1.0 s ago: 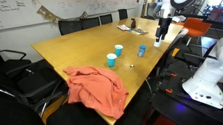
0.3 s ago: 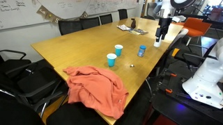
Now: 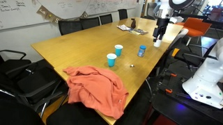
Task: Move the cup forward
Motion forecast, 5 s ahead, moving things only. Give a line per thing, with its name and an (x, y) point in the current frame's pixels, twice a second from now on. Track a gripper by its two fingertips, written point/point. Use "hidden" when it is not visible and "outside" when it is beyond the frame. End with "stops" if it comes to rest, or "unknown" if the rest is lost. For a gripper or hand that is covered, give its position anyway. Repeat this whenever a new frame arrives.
teal cup with white rim: (111, 60) (111, 60) (111, 60) (111, 60) (111, 60) (111, 60) (111, 60) (115, 59) (124, 59) (133, 58) (140, 58)
black robot gripper: (154, 42)/(160, 40) (141, 42)/(148, 40) (129, 44)/(137, 42) (121, 49)/(129, 47) (113, 54)/(122, 52) (113, 57)/(120, 56) (115, 57)/(118, 56) (118, 56)/(120, 56) (128, 56)/(129, 56) (137, 55)/(138, 55) (144, 55)/(145, 55)

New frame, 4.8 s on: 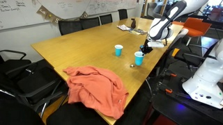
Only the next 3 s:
teal cup with white rim: (139, 58) (142, 57) (146, 56) (145, 58) stops
black robot gripper: (143, 55)/(144, 55) (146, 55)/(147, 55) (149, 54)/(150, 54) (149, 55)/(150, 55) (147, 55)/(151, 56) (149, 48)/(157, 50) (148, 41)/(158, 43)

